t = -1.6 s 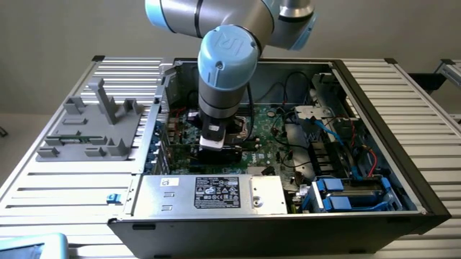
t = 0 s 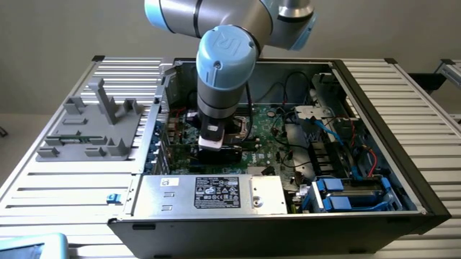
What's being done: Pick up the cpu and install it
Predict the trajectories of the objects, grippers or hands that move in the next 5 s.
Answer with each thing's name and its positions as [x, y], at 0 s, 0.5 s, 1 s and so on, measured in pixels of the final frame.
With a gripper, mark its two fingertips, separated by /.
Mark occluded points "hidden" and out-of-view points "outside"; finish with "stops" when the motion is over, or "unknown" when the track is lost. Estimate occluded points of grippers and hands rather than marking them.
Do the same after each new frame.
gripper: [212, 134]/[212, 134] [211, 134]/[212, 135] [211, 135]/[211, 135] [210, 135]/[211, 135] [210, 135]/[210, 135] [209, 135]/[210, 135] [209, 134]/[209, 134] [209, 132]/[209, 132] [208, 127]/[209, 127] [208, 120]/[209, 120] [208, 114]/[209, 114]

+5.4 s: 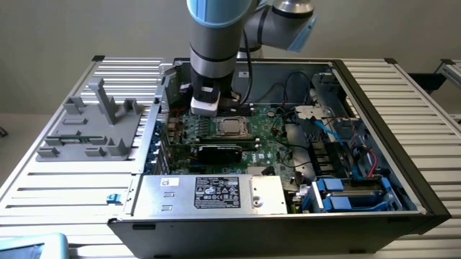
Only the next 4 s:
gripper: [208, 115]/[209, 115] [208, 116]/[209, 116] [208, 117]/[209, 117] [210, 117]/[211, 117] [214, 117]/[215, 117] [216, 118]/[217, 118] [217, 117]/[218, 118] stops

